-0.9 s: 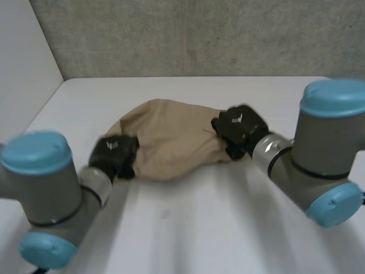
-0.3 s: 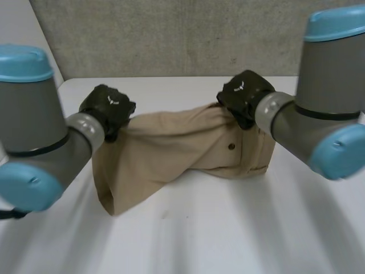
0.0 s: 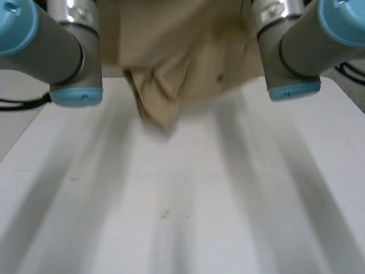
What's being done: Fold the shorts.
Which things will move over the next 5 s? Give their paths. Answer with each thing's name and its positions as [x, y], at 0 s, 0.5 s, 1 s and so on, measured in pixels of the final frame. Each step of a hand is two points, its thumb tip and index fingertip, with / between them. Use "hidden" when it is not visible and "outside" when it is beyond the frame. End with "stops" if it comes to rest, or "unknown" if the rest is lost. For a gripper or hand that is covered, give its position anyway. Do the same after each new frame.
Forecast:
khaki shorts: [174, 49] [176, 131] [185, 163] [182, 165] [180, 166] [175, 147] [176, 116] [185, 87] [179, 95] [187, 154] [202, 156]
left robot hand: outside [116, 148]/[125, 115] [106, 215]/[127, 158] [107, 239]/[123, 186] [108, 244]/[120, 199] [94, 175]/[102, 148] [89, 92]/[94, 72] [110, 49]/[115, 19] [113, 97]/[119, 61] [113, 199]/[129, 170] [148, 142]/[156, 122]
right robot hand: outside [233, 158]/[214, 135] [258, 198]/[231, 148] [258, 202]/[232, 169] [255, 200]/[235, 177] [267, 156]/[252, 136] [273, 93]/[261, 71] [256, 52]/[244, 23] [249, 98]/[233, 71] [261, 189]/[240, 169] [263, 156]/[251, 138]

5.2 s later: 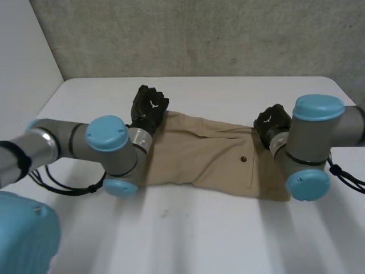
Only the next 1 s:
left robot hand: [161, 120]/[167, 103] [151, 123]/[163, 81] [138, 174]/[147, 120]
right robot hand: [264, 143]/[255, 125] [283, 128]/[271, 83] [273, 190]/[266, 164]

